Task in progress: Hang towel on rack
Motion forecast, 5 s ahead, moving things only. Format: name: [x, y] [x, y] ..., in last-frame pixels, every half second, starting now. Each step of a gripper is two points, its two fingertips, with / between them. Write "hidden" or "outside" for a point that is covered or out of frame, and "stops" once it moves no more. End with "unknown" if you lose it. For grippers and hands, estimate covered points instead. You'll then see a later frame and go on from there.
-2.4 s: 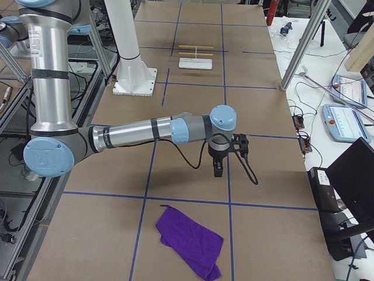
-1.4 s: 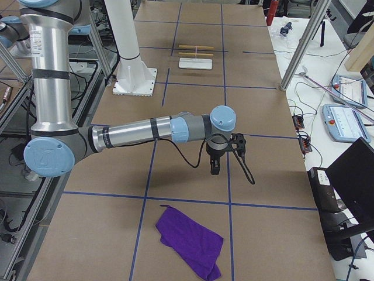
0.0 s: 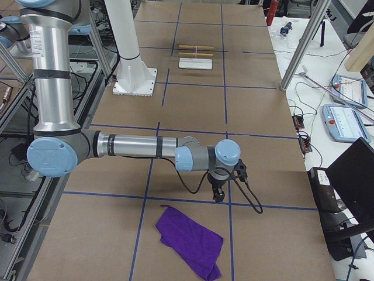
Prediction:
robot's right gripper: [210, 179]/[215, 198] [214, 211]/[220, 233] [206, 223]/[209, 246] [196, 233]/[198, 253] [193, 242]/[194, 262] [190, 248]/[192, 266] [188, 252]/[190, 269] [186, 259]/[187, 274] [187, 262]/[188, 271] [192, 263]/[193, 263] [209, 238]/[209, 238]

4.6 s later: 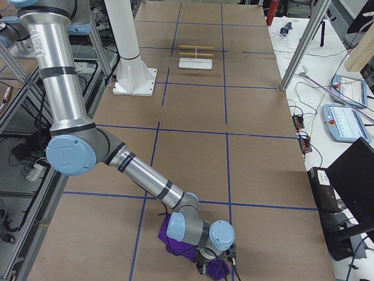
purple towel: [192, 244] [200, 232] [222, 197] [222, 137] [219, 108] [215, 85] [212, 62] [211, 59] [210, 57] stops
robot's left gripper: outside outside outside [221, 2]/[220, 4] [220, 17]/[224, 17] [212, 32]/[220, 31] [212, 43]/[223, 42] [216, 46]/[227, 43] [217, 51]/[228, 46] [215, 53]/[226, 49] [219, 53]/[221, 52]
robot's right gripper: [196, 260]/[196, 261] [213, 230]/[213, 231] [227, 184]/[228, 185] [225, 121]/[225, 121] [217, 75]/[217, 75] [213, 55]/[213, 55] [213, 46]/[213, 46] [212, 42]/[212, 42] [211, 38]/[211, 39] stops

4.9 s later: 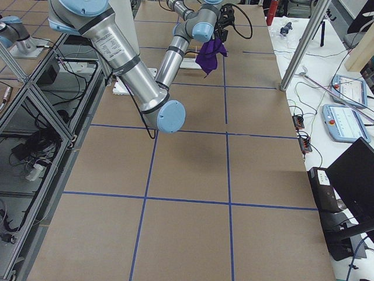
purple towel: [210, 55] [209, 55] [207, 55] [203, 54] [200, 52] [197, 52] [194, 51] [194, 52] stops
robot's left gripper: [217, 53]/[223, 51] [219, 51]/[220, 51] [219, 50]/[219, 50] [212, 44]/[212, 44] [203, 33]/[203, 33] [195, 25]/[195, 25] [198, 26]/[199, 25] [201, 26]/[205, 23] [213, 19]/[213, 18] [222, 3]/[219, 8] outside/[215, 3]
robot's right gripper: [210, 37]/[210, 38] [210, 38]/[210, 39] [210, 39]/[211, 45] [211, 40]/[213, 55] [215, 51]/[217, 66] [219, 59]/[221, 75] [222, 63]/[223, 78] [226, 67]/[227, 83] [240, 94]/[240, 111] [242, 139]/[247, 156] [231, 161]/[237, 180]

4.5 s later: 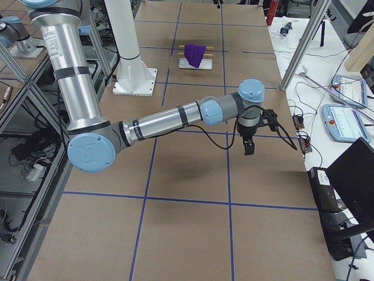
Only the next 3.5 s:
robot's left gripper: [222, 4]/[219, 9] outside/[216, 3] outside/[209, 2] outside/[207, 3] outside/[207, 3] outside/[210, 2] outside outside
robot's right gripper: [243, 137]/[247, 154] [233, 160]/[238, 179] [220, 168]/[224, 188] [215, 174]/[218, 194] [216, 167]/[220, 186] [214, 163]/[217, 181] stops

